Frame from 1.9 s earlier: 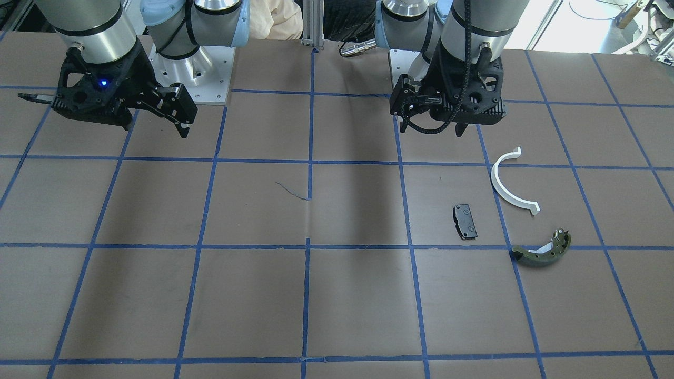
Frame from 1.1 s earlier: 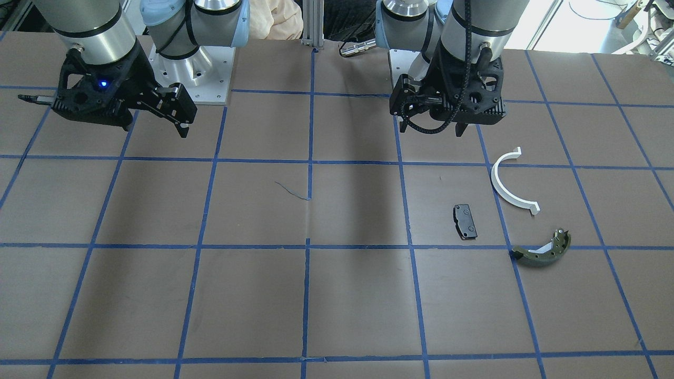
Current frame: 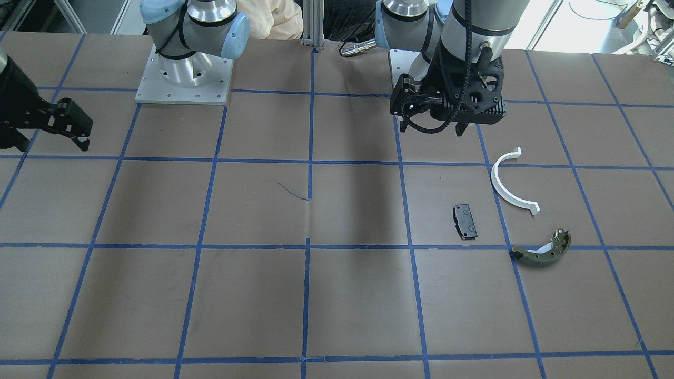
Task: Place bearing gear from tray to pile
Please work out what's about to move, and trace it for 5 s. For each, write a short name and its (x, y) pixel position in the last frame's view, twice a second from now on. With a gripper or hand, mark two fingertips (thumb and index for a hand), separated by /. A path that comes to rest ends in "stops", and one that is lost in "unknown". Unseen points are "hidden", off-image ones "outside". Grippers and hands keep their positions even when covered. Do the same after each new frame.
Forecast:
robot's right gripper: (81, 146)/(25, 146) (3, 157)/outside outside outside outside outside outside outside outside outside outside

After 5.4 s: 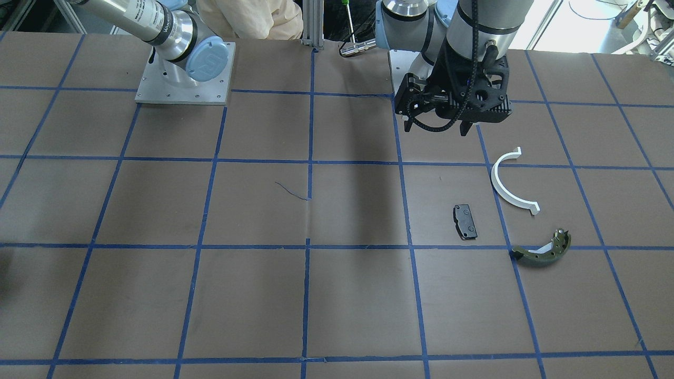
human hand: outside outside (340, 5)/(345, 4) (339, 7)/(345, 7) (337, 9)/(344, 10) (338, 11)/(345, 11) (343, 11)/(350, 9) (344, 21)/(351, 19) (340, 32)/(348, 32) (338, 26)/(348, 27) outside
robot's right gripper: outside outside (49, 256)/(36, 258) (156, 255)/(144, 257) (250, 248)/(239, 249) (307, 226)/(297, 227) (328, 215)/(319, 216) (333, 220)/(309, 221) (264, 226)/(222, 226) (164, 228)/(118, 231) (86, 214)/(37, 220)

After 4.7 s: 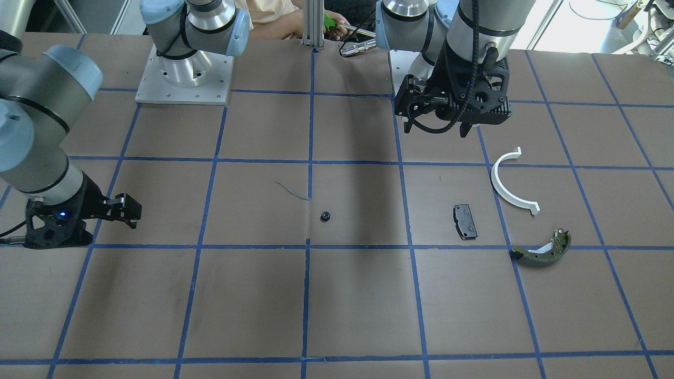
robot's left gripper: (460, 133)/(409, 129) (461, 135)/(410, 131) (456, 149)/(406, 146) (410, 184)/(365, 185) (362, 212)/(323, 213) (349, 212)/(313, 212) (347, 212)/(312, 212) (345, 216)/(310, 216) (338, 218)/(315, 217) (331, 220)/(322, 219) (343, 217)/(333, 216)
robot's right gripper: (131, 224)/(84, 227) (52, 205)/(3, 213) outside outside outside outside outside outside outside outside outside

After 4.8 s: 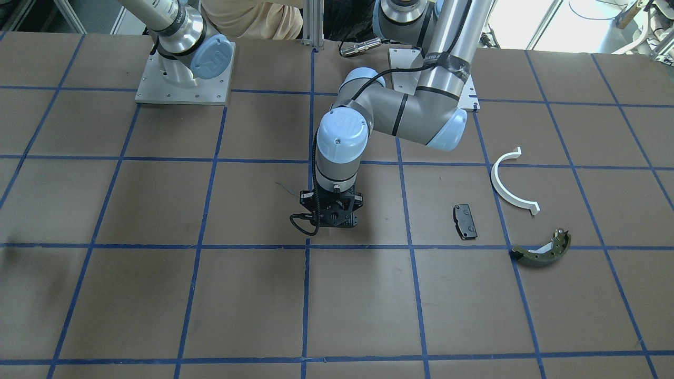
robot's left gripper: (334, 218)/(324, 218) (388, 211)/(378, 210) (467, 207)/(458, 207) (494, 208)/(485, 207) (502, 209)/(478, 207) (514, 208)/(477, 205) (499, 176)/(454, 173) (469, 144)/(418, 138) (451, 144)/(402, 139) (409, 193)/(366, 191) (358, 219)/(320, 219)
robot's right gripper: outside outside (88, 258)/(81, 259) (227, 244)/(221, 244) (314, 227)/(308, 226) (337, 230)/(331, 229) (342, 230)/(327, 228) (340, 237)/(301, 233) (264, 244)/(222, 241) (189, 205)/(142, 202) (168, 152)/(116, 146)

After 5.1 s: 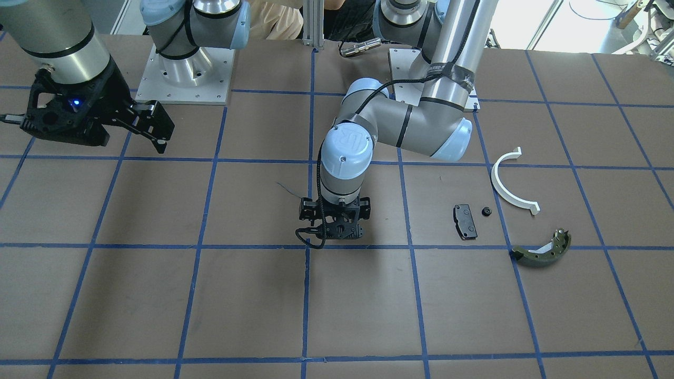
robot's left gripper: (351, 222)/(314, 222) (340, 225)/(305, 225) (328, 227)/(316, 227) (329, 228)/(320, 228) (390, 217)/(380, 217) (470, 200)/(460, 200) (499, 203)/(490, 202) (499, 201)/(486, 199) (515, 200)/(479, 195) (527, 179)/(484, 174) (485, 135)/(435, 131)
robot's right gripper: (161, 148)/(108, 141) (162, 138)/(109, 131) (172, 134)/(120, 130) (170, 131)/(117, 125) stops

